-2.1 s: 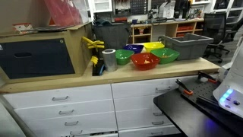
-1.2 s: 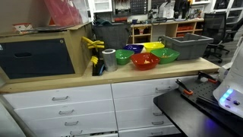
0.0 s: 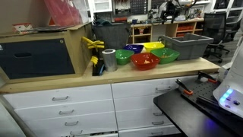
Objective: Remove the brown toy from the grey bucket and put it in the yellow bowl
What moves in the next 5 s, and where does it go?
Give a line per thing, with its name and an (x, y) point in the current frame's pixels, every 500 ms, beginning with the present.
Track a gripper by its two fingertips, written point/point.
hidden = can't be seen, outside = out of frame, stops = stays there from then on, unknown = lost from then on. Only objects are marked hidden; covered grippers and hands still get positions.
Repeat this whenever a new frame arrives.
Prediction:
gripper: (171, 23)/(163, 24) (178, 22)/(169, 23) (180, 28)/(171, 29) (182, 30)/(173, 30) (182, 30)/(173, 31) (181, 35)/(172, 36) (181, 40)/(173, 41) (180, 41)/(172, 42) (180, 45)/(171, 45) (179, 47)/(170, 47) (179, 48)/(175, 48)

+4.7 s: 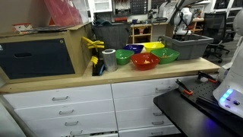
brown toy: hidden hidden hidden hidden (178, 36) (175, 29) (166, 30) (155, 34) (151, 40) (151, 44) (151, 45)
gripper: (178, 48)/(171, 48) (180, 48)/(178, 47) (181, 46)/(181, 46) (183, 45)/(182, 45) (180, 36)/(180, 36) (178, 30)/(177, 30) (169, 30)/(168, 30) (158, 34)/(158, 34) (153, 41)/(152, 41) (153, 44)/(153, 44) (155, 44)/(153, 44)

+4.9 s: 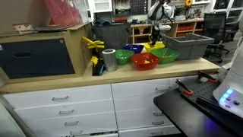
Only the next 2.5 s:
gripper: (154, 45)/(153, 45) (158, 41)/(152, 42) (161, 36)/(153, 36) (161, 32)/(152, 32) (164, 29)/(155, 30) (173, 21)/(163, 22)

